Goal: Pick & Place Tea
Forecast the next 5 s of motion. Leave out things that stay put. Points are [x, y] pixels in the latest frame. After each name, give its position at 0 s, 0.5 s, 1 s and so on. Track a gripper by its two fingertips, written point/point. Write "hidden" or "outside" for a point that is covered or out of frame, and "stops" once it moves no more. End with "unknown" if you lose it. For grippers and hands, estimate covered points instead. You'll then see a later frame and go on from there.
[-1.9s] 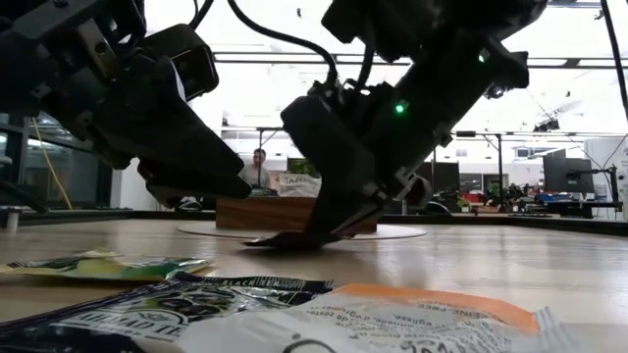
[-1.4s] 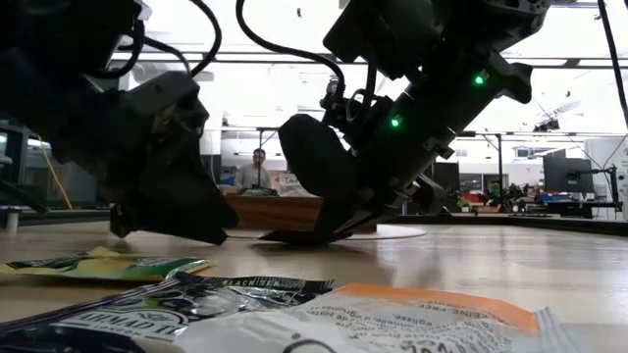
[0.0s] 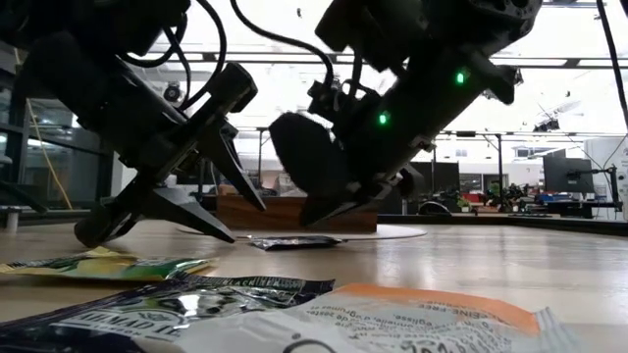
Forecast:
dark foil tea packet: [296, 242] [306, 242] [306, 242] [296, 241] [289, 241] [284, 239] [277, 238] [272, 239] [268, 238] [263, 234] [260, 232]
robot's left gripper: [222, 240]/[250, 213] [223, 239]/[251, 212] [224, 242]/[251, 217] [226, 241]/[252, 215] [226, 241]/[253, 215] [228, 240]/[254, 214] [228, 240]/[254, 214] [208, 255]/[236, 235] [199, 252]/[228, 237] [210, 246]/[239, 228] [235, 231]/[263, 209]
robot's right gripper: [301, 221]/[301, 221] [312, 237]/[312, 237] [314, 237]/[314, 237] [296, 202]/[296, 202] [319, 216]/[319, 216] [321, 235]/[321, 235] [310, 247]/[310, 247] [312, 250]/[312, 250] [313, 252]/[313, 252] [304, 249]/[304, 249] [295, 245]/[295, 245]

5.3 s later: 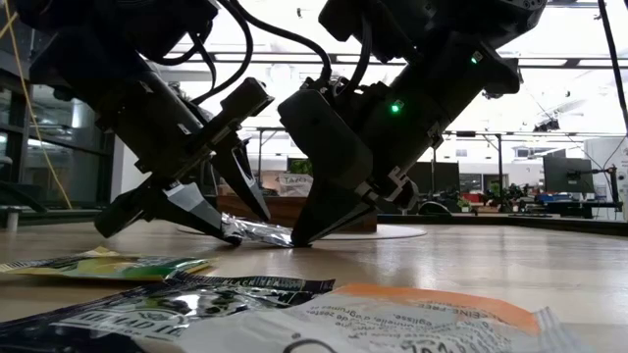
dark foil tea packet: [260, 231] [260, 236] [273, 223] [274, 171] [257, 150] [218, 164] [223, 152] [230, 156] [239, 165] [248, 175] [248, 188]
robot's left gripper: [236, 230]/[264, 209] [248, 222]/[251, 220] [250, 218]/[250, 217] [271, 134]/[271, 134] [251, 125]/[251, 125] [207, 136]/[207, 136] [218, 128]/[218, 128] [225, 138]/[225, 138] [236, 143]/[236, 143] [245, 155]/[245, 155] [244, 168]/[244, 168]
robot's right gripper: [294, 244]/[294, 244] [294, 243]/[294, 243] [295, 218]/[295, 218] [337, 92]/[337, 92] [314, 42]/[314, 42] [305, 52]/[305, 52] [369, 110]/[369, 110] [386, 116]/[386, 116] [382, 114]/[382, 114] stops

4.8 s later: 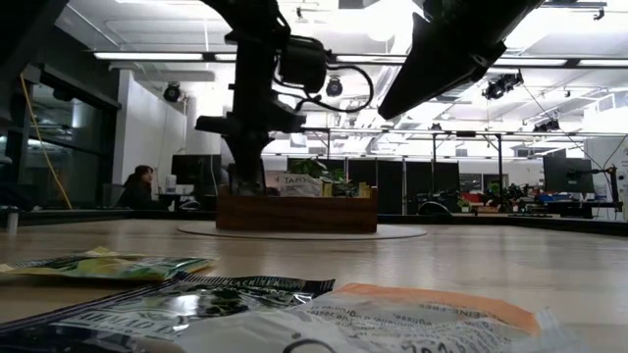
green and yellow tea packet: [108, 266] [108, 266] [108, 266] [108, 266] [108, 266] [108, 266] [108, 266] [111, 266] [120, 259] [133, 250] [141, 245]
robot's left gripper: [242, 167]/[242, 167] [246, 168]/[243, 168] [251, 158]/[242, 164] [248, 115]/[243, 114] [201, 119]/[192, 113] [115, 109]/[89, 89] [59, 137]/[18, 109] [57, 176]/[15, 152] [59, 176]/[23, 150] [96, 216]/[110, 185] [118, 214]/[141, 175]
robot's right gripper: [382, 114]/[382, 114] [381, 113]/[381, 113] [382, 114]/[382, 114] [383, 115]/[383, 115] [383, 115]/[383, 115] [288, 111]/[288, 111] [183, 177]/[183, 177] [184, 212]/[184, 212] [190, 264]/[190, 264] [208, 264]/[208, 264] [210, 262]/[210, 262]

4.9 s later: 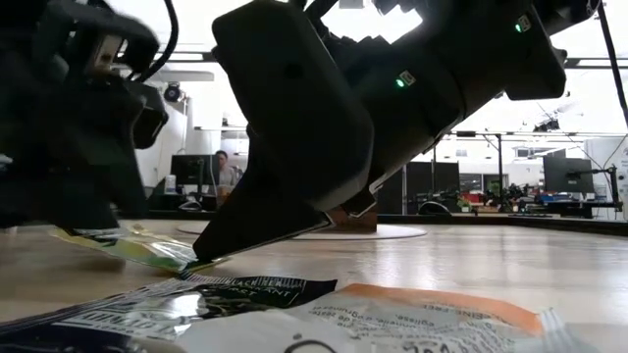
green and yellow tea packet: [140, 248] [144, 235] [147, 233] [156, 220] [173, 195] [190, 183] [208, 173] [220, 169] [279, 183] [353, 157] [366, 145]
robot's left gripper: [113, 223]/[134, 189] [128, 197]/[136, 182] [136, 194]/[136, 194] [141, 172]/[141, 172] [165, 123]/[165, 123] [178, 116]/[178, 116] [190, 114]/[190, 114] [215, 120]/[208, 99] [199, 57]/[199, 34] [164, 86]/[166, 75] [179, 65]/[179, 49]
robot's right gripper: [211, 262]/[211, 262] [211, 262]/[211, 262] [205, 254]/[205, 254] [230, 168]/[230, 168] [197, 118]/[209, 137] [193, 115]/[201, 126] [203, 119]/[203, 119] [205, 114]/[205, 114] [264, 164]/[264, 164] [355, 120]/[355, 120] [372, 107]/[372, 107]

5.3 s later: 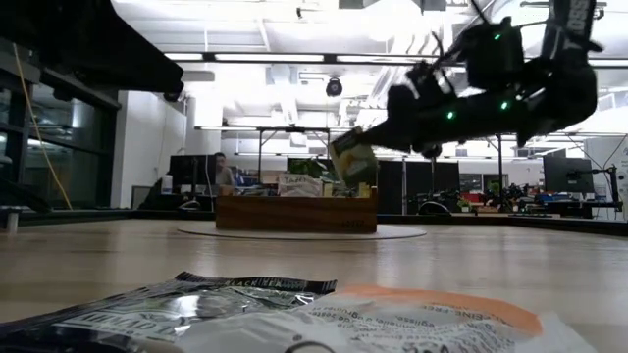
green and yellow tea packet: [353, 158] [342, 183] [345, 191] stops
white and orange tea packet: [378, 328] [378, 328] [378, 328] [378, 328] [378, 328] [378, 328] [378, 328] [378, 328] [378, 328] [362, 315] [294, 261]
robot's right gripper: [356, 137]/[356, 137] [343, 166]/[343, 166] [350, 181]/[352, 182] [346, 168]/[354, 169] [355, 110]/[360, 114] [390, 93]/[386, 106] [347, 137]/[347, 138] [444, 57]/[444, 58] [473, 234]/[473, 234] [500, 323]/[500, 323] [331, 257]/[331, 257]

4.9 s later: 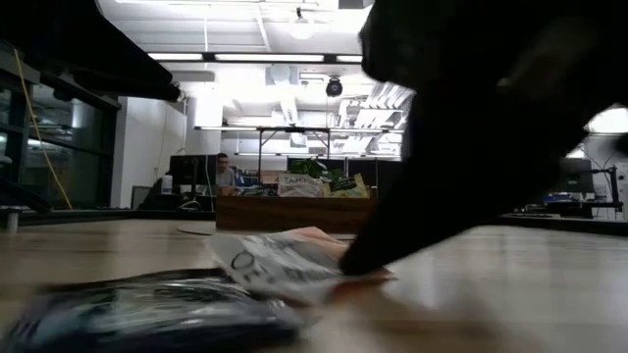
white and orange tea packet: [297, 263] [278, 252] [265, 248] [256, 248] [256, 248] [241, 247] [256, 243] [257, 242] [257, 242] [251, 239] [245, 235]
robot's left gripper: [175, 69]/[167, 51] [192, 85]/[203, 59] [200, 163]/[217, 139] [201, 172]/[217, 145] [201, 172]/[217, 145] [199, 174]/[216, 147] [197, 178]/[217, 147] [195, 229]/[224, 200] [199, 240]/[231, 207] [205, 234]/[238, 198] [220, 221]/[240, 199]
robot's right gripper: [348, 268]/[348, 268] [303, 220]/[303, 220] [286, 242]/[286, 242] [266, 220]/[266, 220] [273, 225]/[273, 225] [267, 256]/[267, 256] [296, 288]/[296, 288] [293, 278]/[293, 278] [291, 272]/[291, 272] [271, 250]/[271, 250] [268, 249]/[268, 249]

